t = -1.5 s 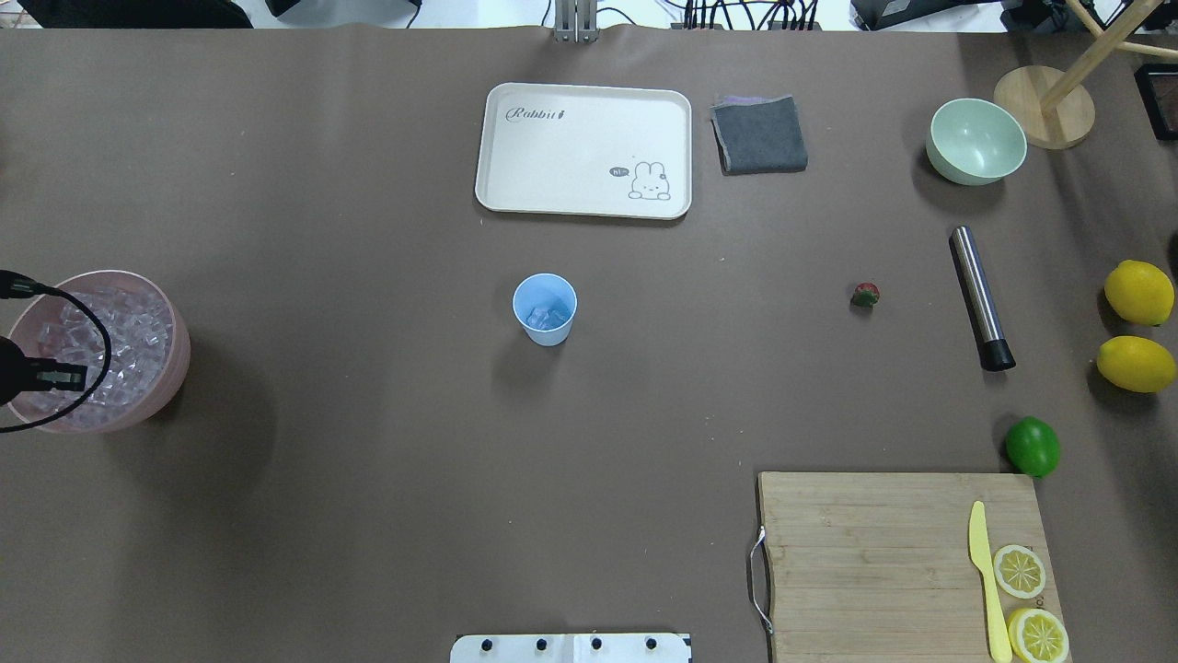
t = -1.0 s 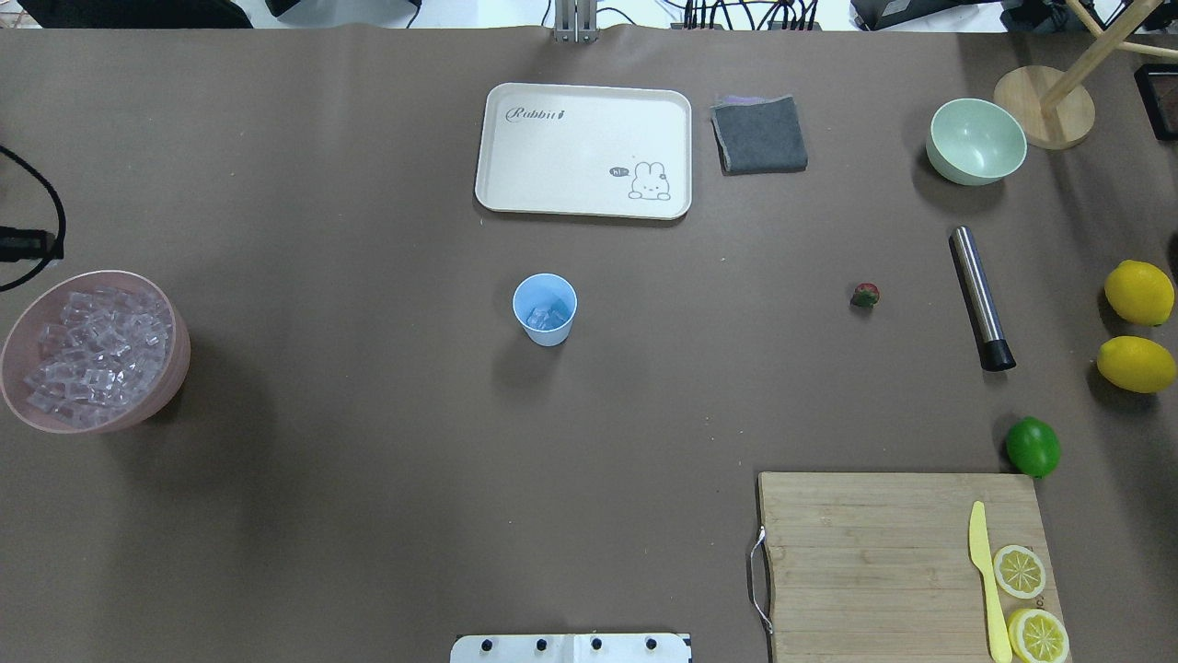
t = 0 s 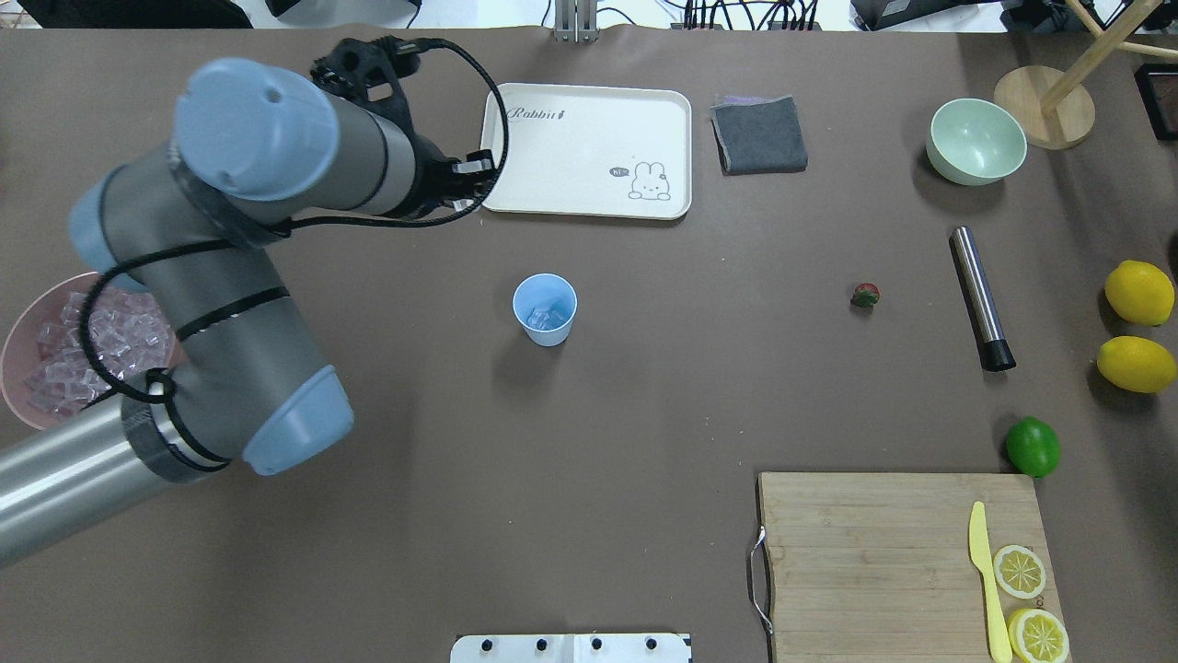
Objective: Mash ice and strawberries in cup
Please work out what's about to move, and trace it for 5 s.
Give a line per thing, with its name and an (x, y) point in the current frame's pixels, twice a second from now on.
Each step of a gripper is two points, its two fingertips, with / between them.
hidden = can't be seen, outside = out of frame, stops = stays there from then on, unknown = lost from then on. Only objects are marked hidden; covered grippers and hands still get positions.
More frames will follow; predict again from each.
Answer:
clear ice cube: (469, 203) (497, 232) (525, 262) (553, 292) (551, 304) stops
robot's left gripper: (461, 197)/(482, 192) (531, 246)/(551, 242) (539, 267)/(559, 264) (529, 275)/(553, 271) (505, 277)/(573, 267) (406, 228)/(483, 223) (232, 172)/(313, 175) (116, 139)/(199, 146) (100, 137)/(183, 144) stops
robot's right gripper: outside outside outside outside outside (1176, 205)/outside (1012, 200)/(1079, 193) (879, 247)/(941, 241) (845, 279)/(906, 273) (839, 293)/(899, 285) (836, 296)/(895, 290)

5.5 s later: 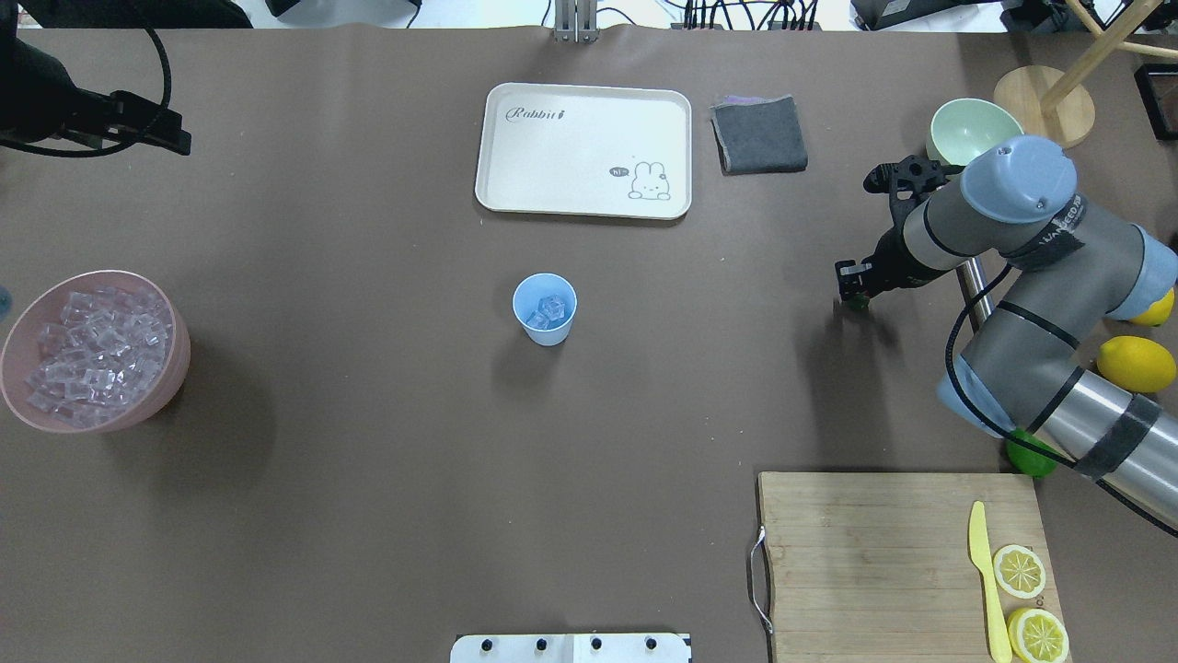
strawberry: (858, 296) (799, 248) (683, 236) (592, 281) (554, 307) (538, 319) stops
robot's right gripper: (839, 296)/(860, 294) (791, 232)/(812, 230) (653, 225)/(676, 225) (574, 275)/(599, 275) (545, 300)/(570, 299) (521, 300)/(546, 299) (520, 300)/(545, 298) (516, 278)/(585, 276) (726, 201)/(801, 204) (965, 208)/(1039, 200) (964, 212)/(1028, 205)

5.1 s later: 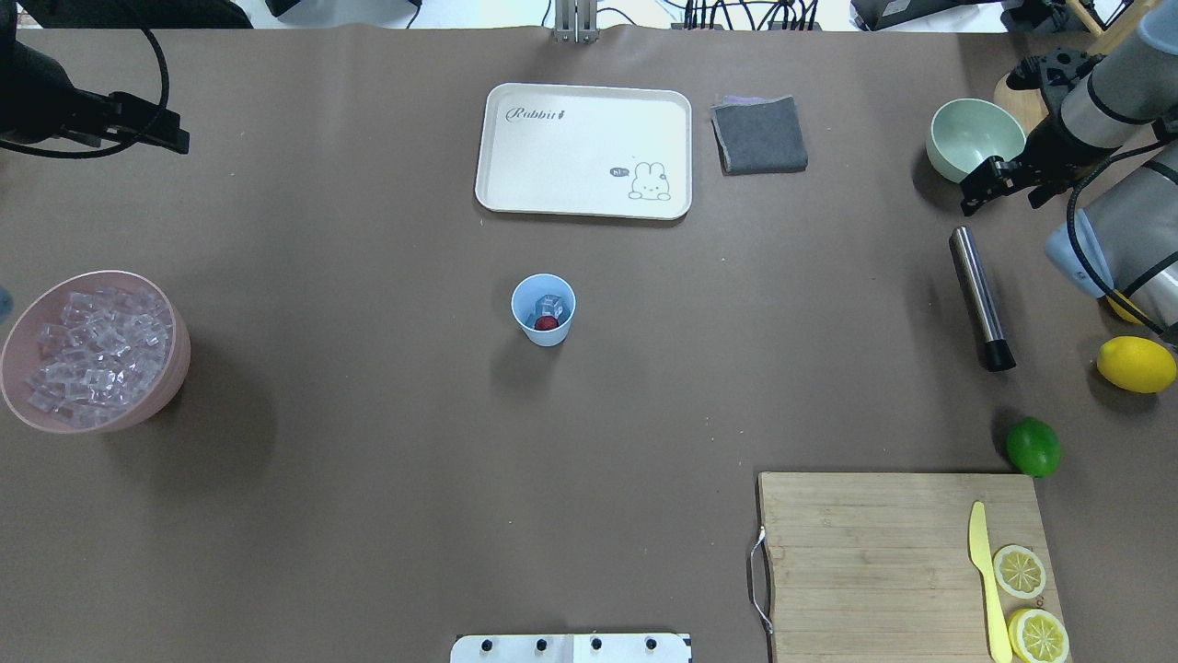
steel muddler with black tip: (981, 298) (981, 298) (981, 298) (981, 298) (981, 298) (981, 292) (981, 282) (959, 203) (902, 151) (766, 161) (670, 167)
robot's left gripper: (101, 136)/(183, 143) (100, 136)/(182, 143) (102, 132)/(184, 140) (108, 132)/(189, 140) (112, 132)/(193, 141) (114, 132)/(195, 140) (109, 127)/(191, 136) (109, 122)/(191, 131) (91, 115)/(175, 123) outside/(30, 121) outside
robot's right gripper: (962, 216)/(1025, 209) (939, 250)/(999, 240) (939, 261)/(999, 251) (943, 267)/(1003, 257) (948, 271)/(997, 263) (950, 268)/(976, 263) (943, 250)/(960, 247) (923, 164)/(941, 160) (862, 101)/(882, 98) (730, 110)/(749, 104) (582, 157)/(602, 148)

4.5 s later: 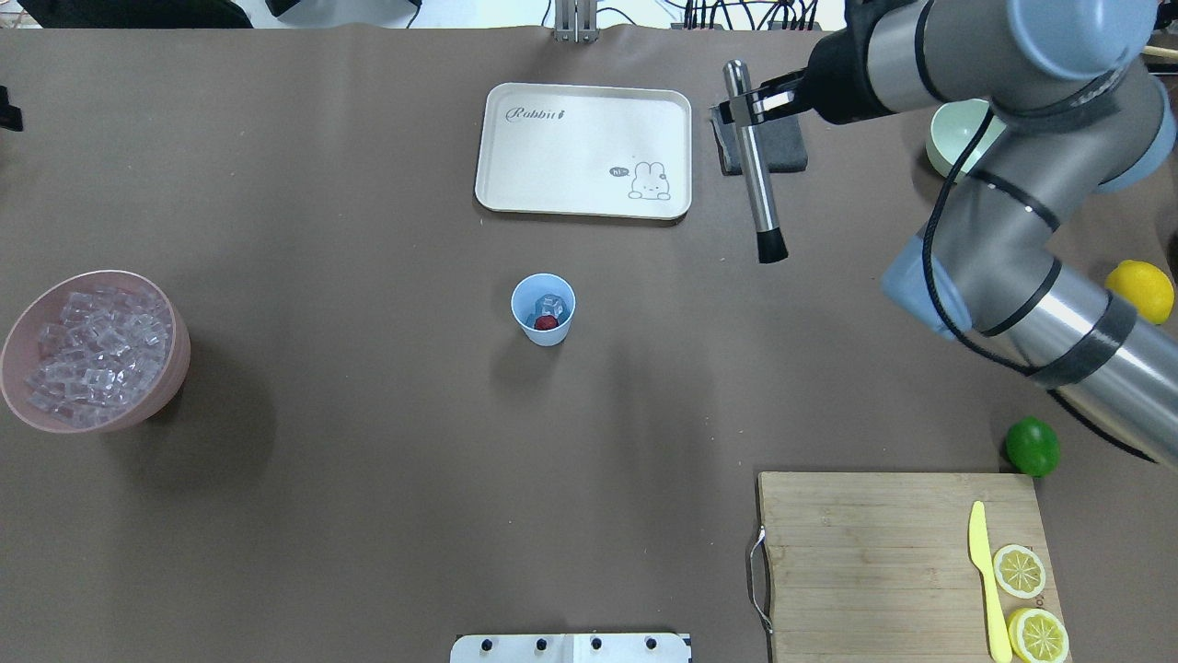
steel muddler with black tip: (755, 162) (662, 167) (569, 172) (545, 194) (546, 213) (544, 232) (540, 251) (529, 259) (505, 235) (497, 204) (520, 206)
robot's left gripper: outside/(15, 123) outside outside outside stops
robot's right gripper: (717, 115)/(736, 108) (573, 158)/(594, 148) (524, 120)/(546, 111) (518, 146)/(538, 136) (515, 169)/(535, 156) (511, 190)/(530, 176) (505, 215)/(524, 202) (502, 224)/(521, 212) (459, 195)/(480, 182) (460, 149)/(482, 137) (488, 161)/(509, 149)

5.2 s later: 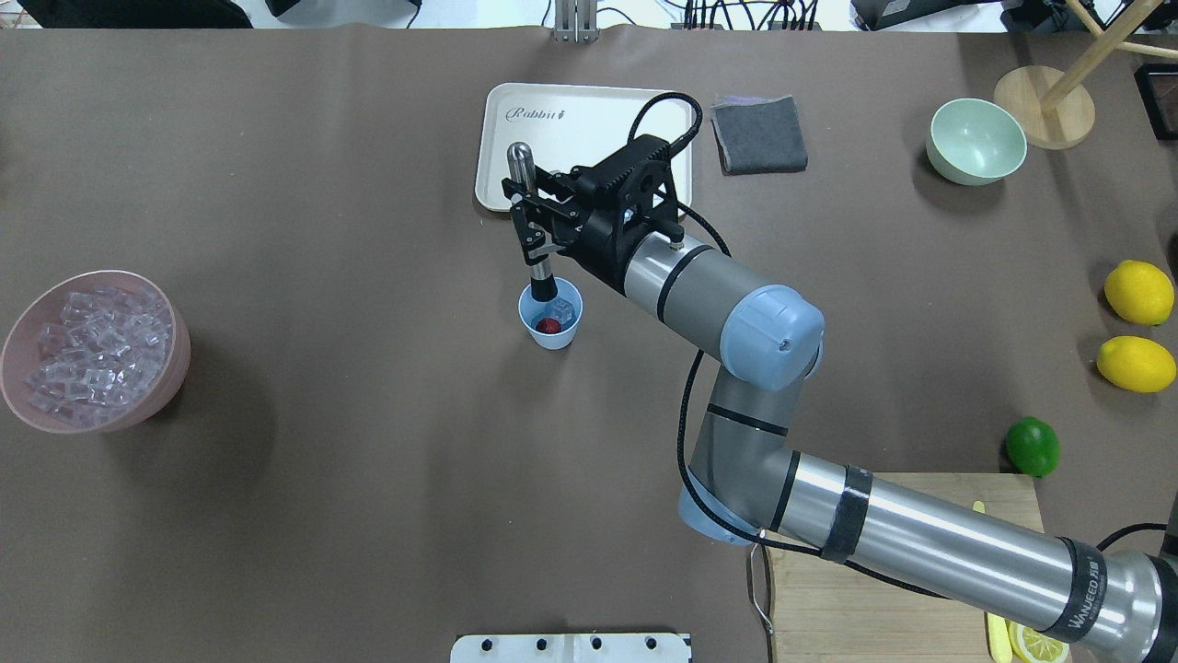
steel muddler with black tip: (532, 223) (533, 233) (531, 209) (537, 214) (541, 243) (534, 236) (600, 198) (744, 147) (889, 97) (980, 106) (1010, 184)
robot's left gripper: outside outside outside outside outside outside outside outside outside/(15, 161) (1, 181)/(78, 180) (37, 182)/(112, 187)
robot's right gripper: (498, 181)/(518, 169) (500, 208)/(520, 196) (497, 160)/(518, 148) (508, 170)/(529, 158) (508, 207)/(528, 195) (502, 207)/(522, 195) (509, 133)/(531, 122) (623, 3)/outside outside (974, 56)/(998, 55) (985, 156)/(1008, 155)

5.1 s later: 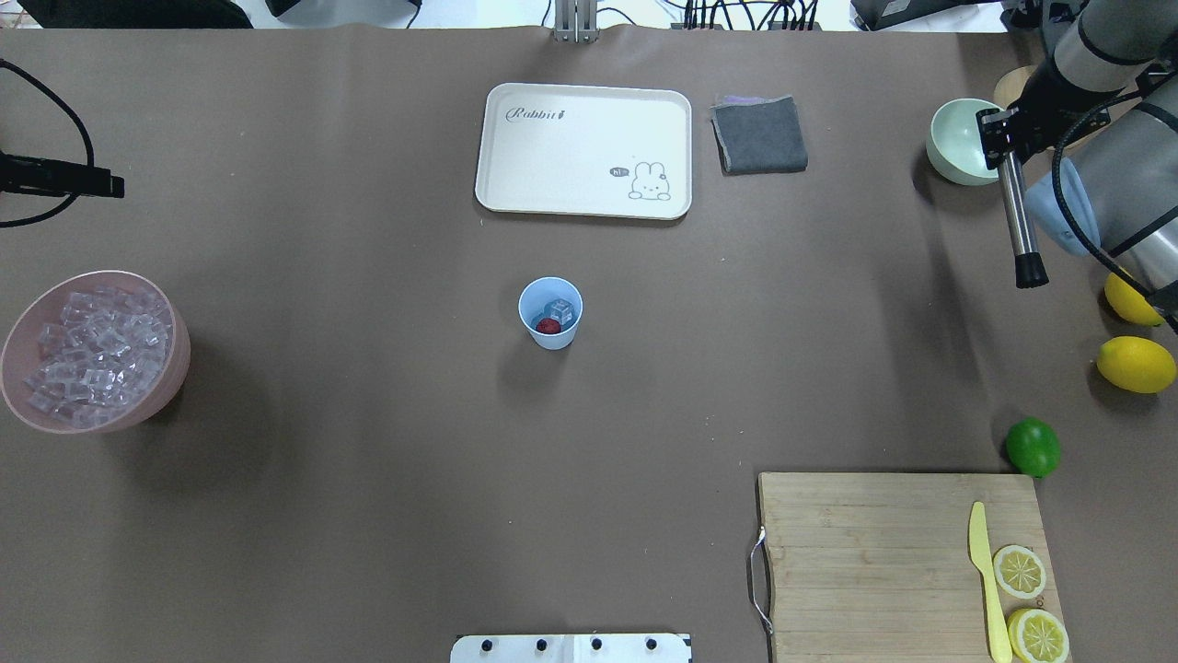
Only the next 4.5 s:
steel muddler with black tip: (1016, 199) (991, 263) (979, 283) (968, 298) (949, 305) stops
robot's left gripper: (44, 180)/(119, 186) (71, 163)/(145, 170) (88, 145)/(161, 154) (93, 140)/(166, 151) (96, 141)/(169, 152) (98, 139)/(170, 156) (75, 123)/(151, 140) (39, 122)/(117, 138) outside outside
robot's right gripper: (986, 170)/(1008, 169) (960, 234)/(981, 232) (939, 263)/(959, 261) (941, 267)/(961, 266) (926, 262)/(978, 258) (954, 219)/(1022, 217) (1110, 193)/outside outside outside outside

